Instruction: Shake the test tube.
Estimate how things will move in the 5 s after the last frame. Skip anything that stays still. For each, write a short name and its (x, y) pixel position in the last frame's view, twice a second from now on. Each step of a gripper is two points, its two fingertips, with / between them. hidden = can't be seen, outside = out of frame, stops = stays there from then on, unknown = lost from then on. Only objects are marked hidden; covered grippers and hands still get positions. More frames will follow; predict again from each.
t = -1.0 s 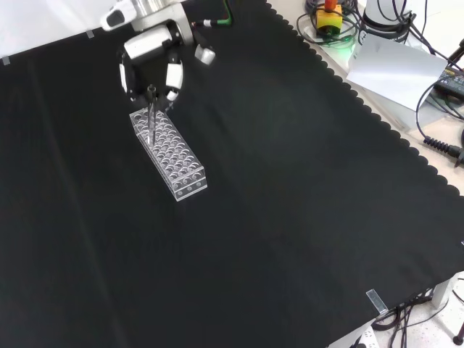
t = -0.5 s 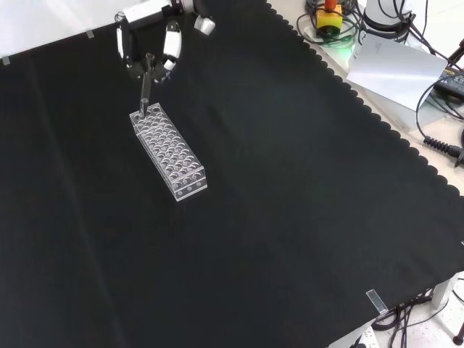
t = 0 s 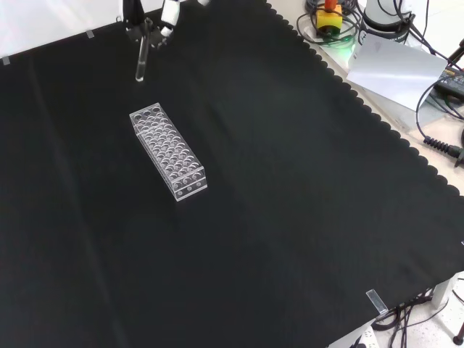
clear glass test tube: (144, 51) (139, 18) (139, 1) (144, 8) (149, 29) (155, 50) (162, 62) (170, 69) (164, 52) (154, 29) (145, 5)
black and white robot gripper: (141, 38)/(151, 40) (137, 10)/(147, 11) (137, 0)/(147, 0) (142, 6)/(152, 7) (148, 22)/(158, 24) (154, 38)/(164, 40) (161, 48)/(172, 51) (169, 54)/(180, 57) (163, 40)/(174, 43) (153, 22)/(164, 23) (143, 4)/(154, 4)

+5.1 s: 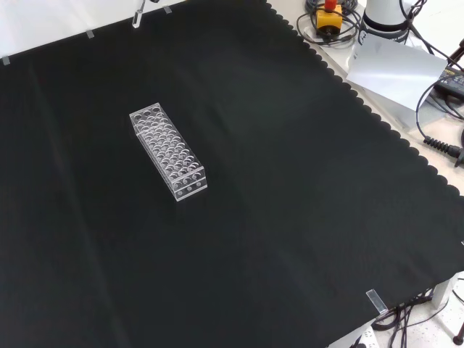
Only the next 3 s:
clear glass test tube: (143, 1) (149, 41) (157, 68) (143, 44) (139, 30) (137, 19) (136, 9)
black and white robot gripper: (141, 0)/(152, 0) (147, 27)/(158, 30) (156, 53)/(167, 56) (141, 29)/(152, 32) (137, 17)/(148, 19) (135, 8)/(146, 8) (134, 0)/(144, 0)

